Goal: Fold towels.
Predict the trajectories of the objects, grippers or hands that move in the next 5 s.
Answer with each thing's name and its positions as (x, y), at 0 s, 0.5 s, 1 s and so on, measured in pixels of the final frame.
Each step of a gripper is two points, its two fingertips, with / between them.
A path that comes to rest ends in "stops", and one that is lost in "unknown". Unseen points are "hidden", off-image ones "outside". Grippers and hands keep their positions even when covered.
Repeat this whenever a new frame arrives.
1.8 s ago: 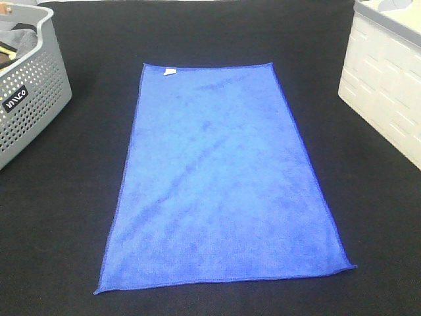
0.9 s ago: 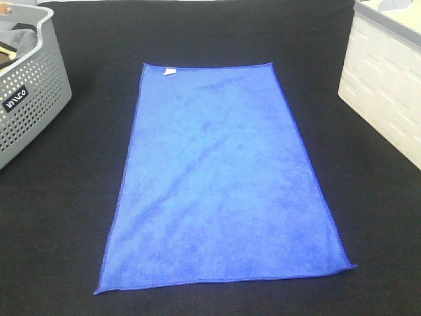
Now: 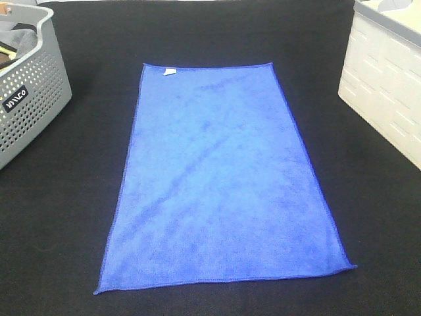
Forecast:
left gripper: outside outside outside outside outside outside (54, 216)/(9, 245) (73, 216)/(33, 245) (95, 222)/(60, 249) (120, 225)/(85, 248) (123, 234)/(112, 243)
right gripper: outside outside outside outside outside outside (395, 209)/(420, 224) (358, 209)/(397, 223) (318, 213)/(363, 227) (298, 236)/(341, 249) (305, 240)/(318, 246)

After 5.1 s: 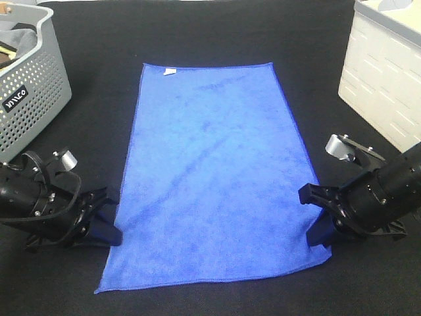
blue towel: (216, 183) (213, 182) (207, 198) (200, 212) (202, 175) (202, 150) (201, 139) (200, 128) stops
left gripper: (122, 238)/(119, 242) (120, 252)/(117, 256) (90, 276)/(87, 282) (62, 294)/(58, 301) (93, 194)/(90, 199) (114, 128)/(110, 134) (126, 102)/(116, 110) (137, 76)/(122, 86) (144, 84)/(122, 96) (146, 100)/(117, 115) (132, 121)/(101, 136)
right gripper: (308, 240)/(312, 244) (307, 242)/(311, 246) (319, 277)/(323, 281) (330, 305)/(334, 309) (303, 192)/(307, 195) (283, 124)/(288, 126) (271, 105)/(279, 108) (259, 86)/(270, 90) (253, 90)/(279, 98) (252, 102)/(292, 113) (264, 119)/(302, 132)

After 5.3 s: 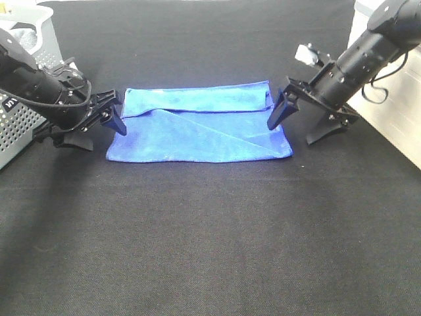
blue towel: (199, 126) (199, 126) (201, 136) (201, 168) (199, 174) (198, 156) (199, 148) (200, 149) (189, 146) (170, 141) (167, 138)
left gripper: (125, 132)/(93, 147) (137, 140)/(108, 152) (123, 166)/(117, 169) (102, 201)/(97, 203) (97, 201)/(93, 204) (106, 155)/(103, 158) (123, 132)/(103, 139) (130, 139)/(94, 150) (119, 133)/(89, 143) (101, 114)/(86, 120) (119, 99)/(115, 101)
right gripper: (270, 128)/(308, 142) (260, 134)/(292, 147) (277, 152)/(284, 152) (297, 189)/(301, 190) (299, 192)/(303, 194) (290, 160)/(294, 160) (278, 139)/(299, 146) (279, 132)/(315, 144) (283, 129)/(322, 141) stops

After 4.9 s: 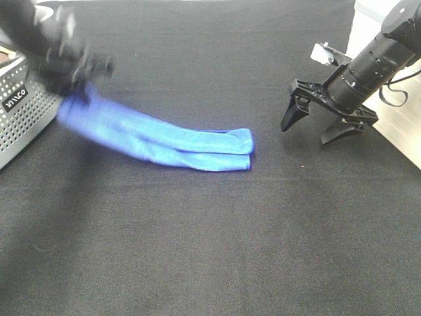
blue towel: (155, 137) (198, 141) (214, 145) (214, 145) (214, 145) (215, 146) stops
left gripper: (88, 100)/(84, 102) (201, 96)/(195, 99) (268, 116)/(231, 130) (217, 89)/(177, 101) (166, 62)/(123, 73) (154, 45)/(109, 54) (148, 29)/(100, 37) (142, 14)/(93, 20) outside outside outside
right gripper: (283, 130)/(322, 142) (283, 135)/(322, 148) (283, 140)/(322, 153) (246, 112)/(278, 135) (209, 84)/(233, 117) (227, 81)/(257, 110) (254, 82)/(290, 105) (278, 82)/(321, 100) outside outside outside

